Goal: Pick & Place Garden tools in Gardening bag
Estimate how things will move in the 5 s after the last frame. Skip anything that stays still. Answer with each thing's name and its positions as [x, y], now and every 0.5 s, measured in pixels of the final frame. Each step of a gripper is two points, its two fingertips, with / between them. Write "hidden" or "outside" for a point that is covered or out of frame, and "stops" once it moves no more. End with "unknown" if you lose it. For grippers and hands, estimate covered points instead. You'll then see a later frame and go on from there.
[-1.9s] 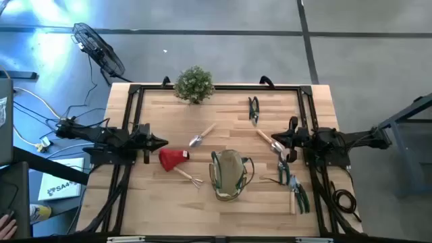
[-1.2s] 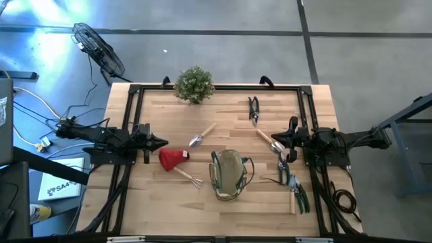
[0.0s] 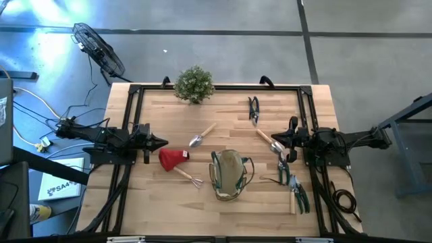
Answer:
robot's left gripper: [168, 143]/[168, 143] [168, 141]/[168, 141] [168, 139]/[168, 139] [168, 138]/[168, 138] [168, 133]/[169, 137] [157, 110]/[162, 121] [159, 114]/[161, 127] [172, 135]/[173, 147] [167, 150]/[167, 161] [171, 153]/[170, 162] [175, 153]/[174, 163]
robot's right gripper: [271, 136]/[271, 136] [271, 136]/[271, 136] [271, 136]/[271, 136] [271, 135]/[271, 135] [272, 134]/[273, 133] [273, 131]/[274, 124] [271, 133]/[273, 125] [268, 136]/[270, 128] [267, 138]/[269, 129] stops

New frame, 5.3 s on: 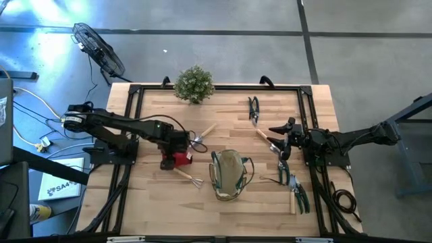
red gardening glove: [176, 158] [178, 159] [178, 159] [177, 155] hidden [193, 105] [200, 108] [211, 113] [223, 118] stops
robot's left gripper: [175, 151]/[174, 161] [177, 152]/[175, 162] [177, 154]/[176, 159] [173, 153]/[173, 153] [166, 134]/[166, 134] [179, 110]/[179, 110] [213, 106]/[214, 107] [219, 110]/[219, 110] [221, 117]/[221, 118] [222, 120]/[222, 121] [223, 121]/[223, 121]
robot's right gripper: [266, 137]/[268, 129] [266, 137]/[268, 129] [266, 137]/[268, 129] [267, 135]/[269, 128] [267, 135]/[269, 127] [267, 134]/[269, 126] [280, 124]/[281, 115] [274, 127]/[275, 115] [245, 126]/[248, 115] [234, 133]/[236, 122] [233, 132]/[234, 121]

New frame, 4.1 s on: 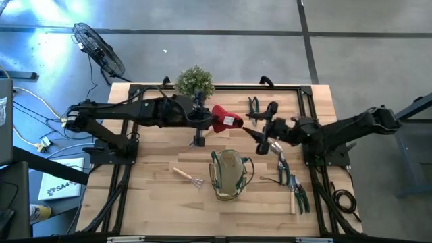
red gardening glove: [225, 119] [225, 120] [225, 121] [225, 122] [223, 123] [221, 126] [221, 126] [221, 124] [225, 138] [228, 153] [228, 164]
robot's left gripper: [222, 119]/[222, 119] [222, 120]/[222, 121] [223, 121]/[223, 121] [223, 121]/[223, 122] [223, 123]/[223, 123] [222, 124]/[222, 124] [221, 122]/[220, 126] [217, 114]/[217, 120] [209, 108]/[209, 113] [192, 109]/[192, 114] [184, 120]/[184, 125]
robot's right gripper: [241, 127]/[244, 115] [234, 133]/[236, 122] [233, 131]/[234, 120] [229, 132]/[231, 121] [226, 131]/[226, 120] [223, 131]/[223, 124] [222, 129]/[222, 128] [223, 130]/[223, 128] [230, 130]/[230, 129] [233, 153]/[233, 151] [231, 161]/[231, 159]

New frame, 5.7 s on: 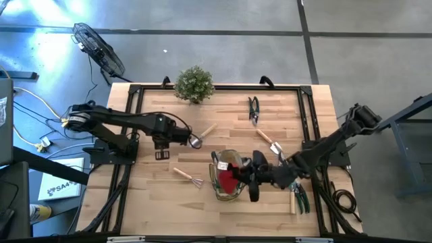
red gardening glove: [228, 177] [227, 167] [230, 165] [230, 164] [230, 163] [229, 164] [229, 166] stops
robot's right gripper: [230, 174]/[231, 173] [229, 166]/[229, 165] [232, 164]/[233, 163] [231, 161]/[232, 159] [230, 162]/[232, 159] [229, 163]/[233, 158] [228, 164]/[233, 157] [226, 164]/[230, 156] [240, 173]/[242, 165] [259, 180]/[264, 174] [275, 173]/[283, 170]

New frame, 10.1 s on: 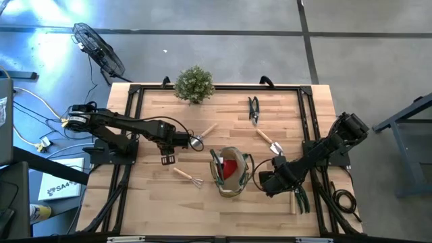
green-handled pruning shears with strap: hidden [277, 168] [277, 169] [278, 171] [279, 171] [253, 175] [240, 198] [236, 172] [229, 157] [236, 182] [231, 181]
robot's right gripper: [272, 178]/[281, 177] [275, 177]/[276, 177] [274, 176]/[275, 176] [278, 181]/[279, 181] [281, 183]/[282, 182] [259, 189]/[260, 187] [241, 206]/[241, 204] [236, 170]/[237, 169] [233, 156]/[233, 155] [236, 180]/[237, 179] [232, 179]/[233, 177]

